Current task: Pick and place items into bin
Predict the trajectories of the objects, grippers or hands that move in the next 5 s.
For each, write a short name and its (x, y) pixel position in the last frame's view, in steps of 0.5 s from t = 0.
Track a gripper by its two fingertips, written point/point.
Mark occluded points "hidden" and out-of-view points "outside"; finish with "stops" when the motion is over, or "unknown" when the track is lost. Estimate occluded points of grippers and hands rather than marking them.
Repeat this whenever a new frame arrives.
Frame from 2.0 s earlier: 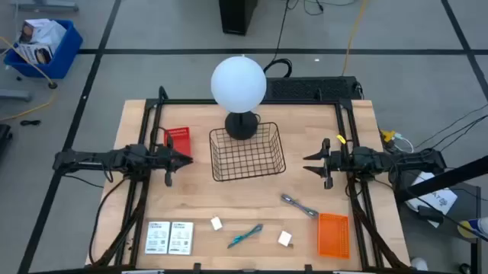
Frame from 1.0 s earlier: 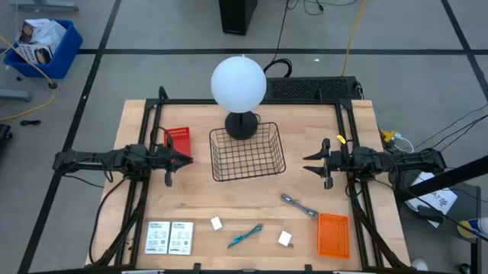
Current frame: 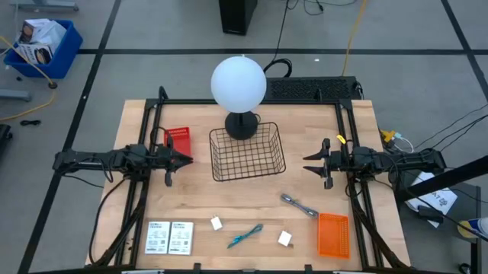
gray coiled cable: (299, 205) (299, 205) (299, 205) (299, 205) (299, 205) (299, 205) (299, 205) (299, 205) (298, 205) (296, 203) (281, 207)
robot's left gripper: (193, 159)/(193, 162) (193, 159)/(193, 162) (193, 159)/(193, 162) (193, 153)/(193, 156) (191, 150)/(191, 152) (191, 150)/(191, 152) (192, 151)/(192, 153) stops
robot's right gripper: (303, 167)/(302, 160) (303, 167)/(302, 160) (303, 167)/(302, 159) (309, 158)/(307, 152) (301, 172)/(299, 165) (271, 187)/(271, 179) (294, 202)/(297, 193) (303, 213)/(307, 202) (305, 211)/(309, 202) (303, 204)/(304, 203) (287, 212)/(288, 212)

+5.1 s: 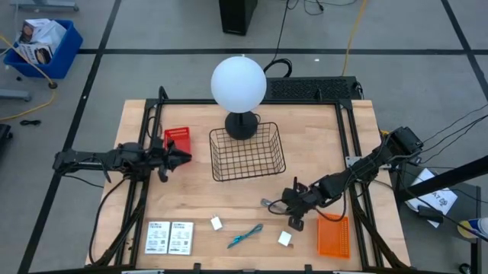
gray coiled cable: (278, 209) (257, 205) (246, 184) (232, 174) (216, 166) (203, 160) (203, 160) (203, 160) (203, 162) (188, 151) (174, 139)
robot's left gripper: (192, 157)/(191, 160) (191, 155)/(187, 165) (191, 153)/(186, 165) (188, 145)/(185, 158) (189, 146)/(186, 159) (196, 146)/(194, 159) (209, 147)/(209, 160) (210, 153)/(210, 157) (208, 157)/(208, 159) (197, 145)/(197, 146) (179, 134)/(180, 136)
robot's right gripper: (284, 214)/(284, 213) (259, 208)/(259, 207) (247, 189)/(246, 188) (234, 174)/(234, 173) (210, 172)/(210, 171) (206, 165)/(206, 164) (207, 165)/(207, 164) (207, 164)/(207, 163) (207, 178)/(207, 171) (216, 194)/(214, 182) (218, 200)/(216, 188)

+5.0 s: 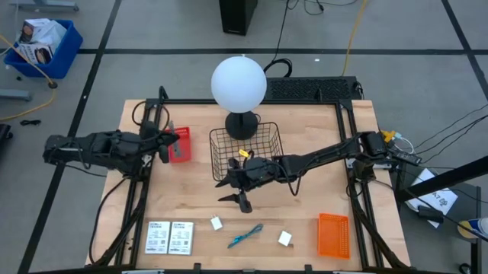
gray coiled cable: (174, 139) (170, 134) (177, 135) (185, 133) stops
robot's left gripper: (179, 134)/(180, 136) (173, 130)/(175, 131) (177, 130)/(179, 131) (179, 134)/(183, 136) (182, 134)/(185, 135) (194, 137)/(197, 139) (204, 150)/(206, 154) (207, 163)/(208, 168) (214, 168)/(215, 172) (215, 171)/(216, 175) (214, 177)/(214, 182)
robot's right gripper: (218, 200)/(216, 188) (217, 199)/(215, 188) (217, 199)/(214, 188) (217, 200)/(214, 189) (217, 201)/(215, 190) (227, 212)/(224, 201) (249, 224)/(246, 213) (257, 233)/(254, 222) stops

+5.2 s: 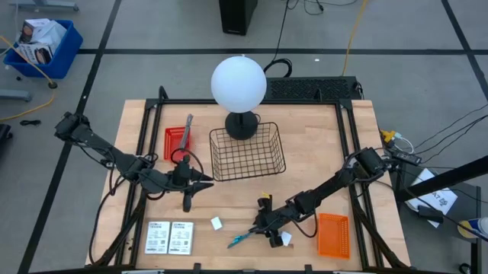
teal coiled cable: (245, 236) (239, 230) (235, 222) (233, 203) (231, 187) (226, 187) (227, 187) (227, 184) (227, 185) (212, 173) (197, 161)
robot's left gripper: (214, 179)/(214, 184) (213, 185)/(213, 190) (213, 191)/(212, 196) (215, 183)/(214, 195) (215, 179)/(214, 194) (219, 181)/(220, 195) (222, 175)/(224, 189) (224, 180)/(224, 183) (223, 182)/(224, 184) (214, 179)/(214, 181) (193, 164)/(193, 165)
robot's right gripper: (256, 234)/(254, 226) (252, 229)/(252, 228) (247, 223)/(247, 223) (248, 200)/(248, 199) (245, 189)/(245, 189) (241, 188)/(241, 188) (241, 189)/(241, 189) (240, 188)/(240, 187) (240, 194)/(240, 190) (243, 205)/(243, 193) (244, 207)/(244, 196)

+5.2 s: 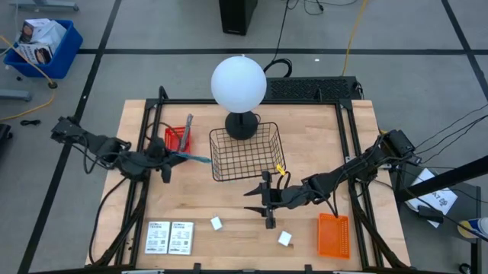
teal coiled cable: (191, 157) (179, 148) (160, 135) (165, 139) (175, 141) (180, 141) stops
robot's left gripper: (186, 156)/(187, 157) (175, 148)/(176, 149) (158, 137)/(159, 137) (161, 137)/(164, 138) (169, 141)/(171, 142) (168, 139)/(172, 141) (166, 137)/(176, 146) (178, 144)/(186, 154) (196, 155)/(198, 167) (211, 187)/(208, 202) (218, 203)/(214, 218)
robot's right gripper: (244, 207)/(244, 196) (244, 207)/(244, 196) (244, 207)/(244, 196) (244, 207)/(244, 196) (244, 207)/(244, 196) (244, 207)/(244, 196) (246, 209)/(245, 199) (249, 214)/(248, 203) stops

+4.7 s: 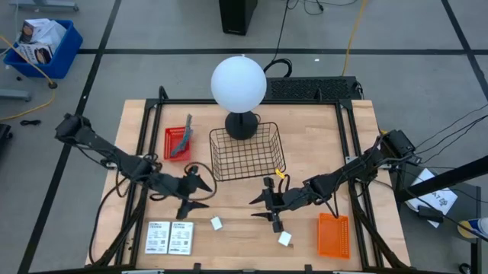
robot's left gripper: (213, 192)/(210, 207) (218, 206)/(214, 222) (219, 208)/(214, 224) (220, 206)/(216, 222) stops
robot's right gripper: (251, 214)/(249, 204) (253, 219)/(251, 209) (277, 242)/(271, 233) (285, 242)/(279, 234) (277, 238)/(270, 226) (272, 246)/(264, 229) (278, 246)/(268, 231) (285, 245)/(275, 232) (289, 244)/(278, 233) (288, 244)/(278, 233) (285, 245)/(278, 237)

